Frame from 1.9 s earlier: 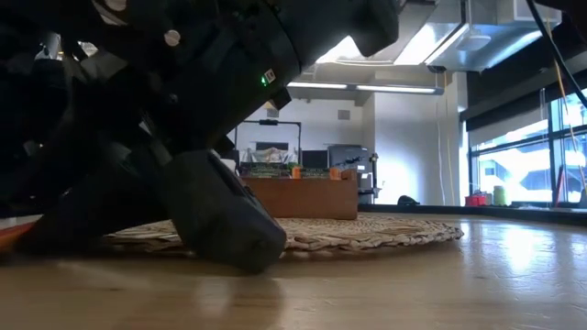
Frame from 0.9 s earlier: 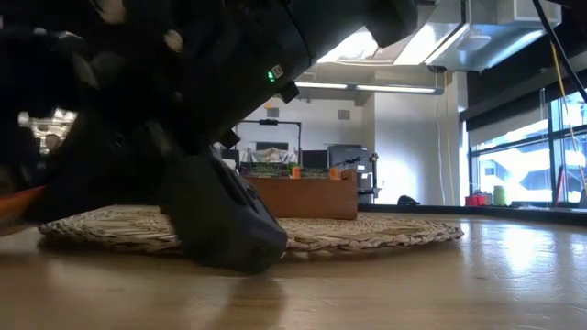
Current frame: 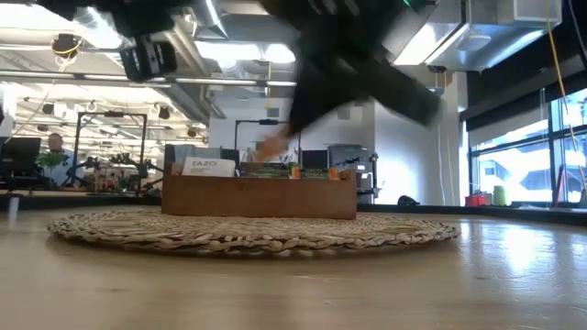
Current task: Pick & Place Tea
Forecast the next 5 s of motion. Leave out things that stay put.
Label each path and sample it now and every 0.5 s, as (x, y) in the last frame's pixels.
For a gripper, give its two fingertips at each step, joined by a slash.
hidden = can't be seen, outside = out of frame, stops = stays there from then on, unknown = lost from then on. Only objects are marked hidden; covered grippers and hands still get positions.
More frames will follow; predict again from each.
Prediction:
orange tea packet: (274, 146) (354, 98) (346, 63) (330, 31) (317, 21) (317, 25) (312, 24) (306, 27) (316, 61) (320, 103) (318, 142)
robot's left gripper: outside (238, 29)/(235, 13) (294, 19)/(290, 3) (296, 20)/(293, 3) (300, 46)/(295, 13) (298, 35)/outside (292, 39)/(290, 18) (291, 29)/(291, 28) (307, 24)/(307, 24) (309, 88)/(309, 88) (314, 128)/(314, 128)
robot's right gripper: (287, 132)/(285, 130) (372, 93)/(371, 90) (366, 68)/(365, 65) (346, 34)/(344, 31) (345, 24)/(343, 21) (332, 34)/(331, 30) (330, 27)/(329, 24) (329, 26)/(326, 15) (403, 73)/(387, 51) (449, 104)/(424, 92) (454, 116)/(430, 104)

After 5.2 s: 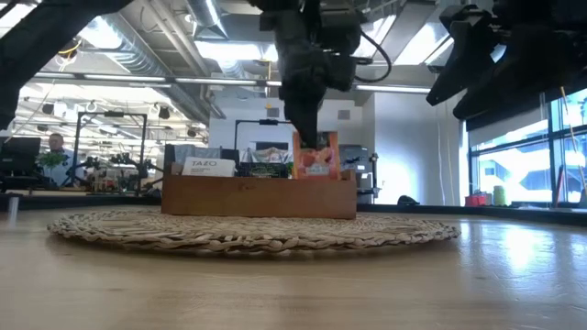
orange tea packet: (316, 156) (316, 169) (316, 174) (315, 176) (315, 182) stops
orange tea packet: hidden hidden hidden hidden hidden hidden hidden hidden hidden (78, 274) (194, 259)
robot's left gripper: (310, 144)/(310, 144) (310, 154)/(310, 154) (310, 155)/(311, 152) (298, 68)/(300, 56) (289, 51)/(288, 34) (217, 55)/(209, 18) outside outside outside (13, 290)/(12, 290) (144, 261)/(144, 261)
robot's right gripper: (453, 116)/(430, 104) (453, 116)/(430, 104) (453, 116)/(430, 104) (452, 116)/(429, 104) (449, 112)/(426, 101) (420, 105)/(406, 95) (399, 98)/(389, 102) outside/(393, 11) outside (336, 85)/(307, 79) (329, 71)/(305, 87)

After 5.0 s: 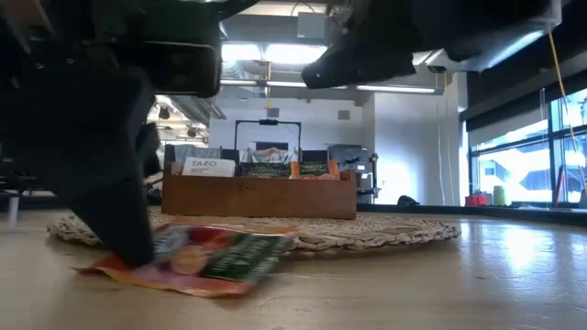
orange tea packet: (194, 259) (286, 278) (299, 277) (305, 275) (310, 274) (309, 273) (307, 274) (317, 262) (365, 192) (369, 100) (335, 148)
robot's left gripper: (144, 261)/(144, 261) (214, 315)/(214, 315) (260, 279)/(260, 279) (261, 275)/(261, 275) (256, 274)/(256, 274) (257, 274)/(257, 274) (256, 274)/(256, 274) (247, 276)/(247, 276) (211, 12)/(210, 9) (89, 33)/(87, 29) (14, 185)/(12, 183)
robot's right gripper: (329, 71)/(305, 87) (388, 143)/(404, 193) (401, 259)/(441, 311) (366, 262)/(407, 306) (351, 256)/(391, 297) (341, 250)/(374, 284) (355, 266)/(362, 274) (369, 269)/(369, 270) (414, 136)/(414, 137) (365, 57)/(365, 57) (335, 126)/(335, 126)

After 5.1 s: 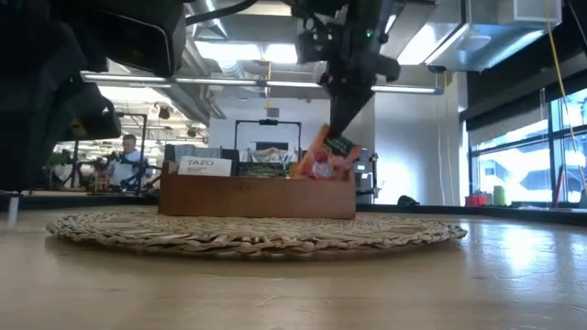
orange tea packet: (313, 182) (321, 182) (326, 182) (332, 182) stops
orange tea packet: (328, 158) (330, 166) (329, 171) (336, 167) stops
wooden tea box: (257, 195) (265, 195) (271, 195) (279, 195) stops
robot's left gripper: (15, 186)/(13, 185) (54, 188)/(52, 186) (70, 196)/(67, 194) (85, 198)/(82, 196) (84, 198)/(81, 196) (80, 197)/(74, 196) (89, 196)/(83, 194) (95, 195)/(89, 194) (134, 17)/(127, 10) outside outside
robot's right gripper: (335, 137)/(335, 137) (330, 144)/(329, 144) (333, 152)/(332, 152) (336, 146)/(333, 145) (327, 138)/(325, 137) (339, 120)/(338, 125) (341, 142)/(339, 145) (343, 146)/(341, 148) (350, 150)/(349, 152) (349, 149)/(346, 153) (347, 157)/(345, 161)

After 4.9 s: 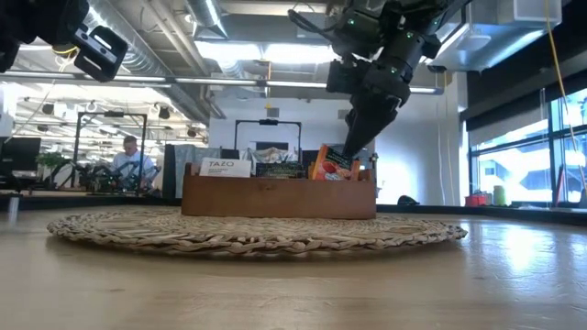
orange tea packet: (336, 171) (336, 168) (336, 146) (341, 148) (345, 157) (341, 164) (341, 174) (335, 172) (332, 171) (331, 180) (332, 180)
robot's left gripper: outside outside outside outside (95, 7)/(87, 0) (96, 14)/(88, 7) (95, 14)/(88, 7) (96, 14)/(88, 7) (95, 14)/(88, 8) (95, 14)/(88, 8) (95, 22)/(87, 15)
robot's right gripper: (346, 156)/(343, 161) (348, 157)/(346, 160) (348, 134)/(348, 134) (354, 125)/(354, 125) (349, 146)/(349, 146) (340, 142)/(340, 142) (347, 160)/(347, 160) (341, 157)/(341, 157) (339, 157)/(339, 157) (340, 169)/(340, 169) (340, 167)/(337, 170)

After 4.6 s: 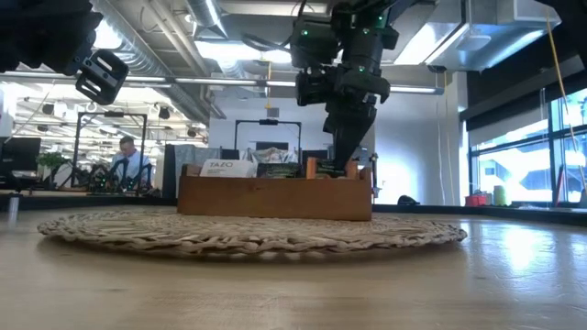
robot's left gripper: (96, 14)/(88, 8) (95, 22)/(87, 15) (94, 23)/(87, 16) (93, 29)/(86, 22) (87, 27)/(79, 20) (87, 27)/(79, 20) (87, 27)/(79, 20) (87, 27)/(79, 20) (87, 23)/(80, 16) (36, 50)/(27, 42) outside
robot's right gripper: (338, 169)/(338, 169) (339, 164)/(337, 167) (329, 139)/(327, 142) (331, 136)/(329, 140) (336, 155)/(331, 157) (337, 165)/(335, 163) (337, 171)/(336, 169) (332, 138)/(330, 138) (318, 70)/(314, 79) (312, 54)/(308, 64) (313, 58)/(309, 69)

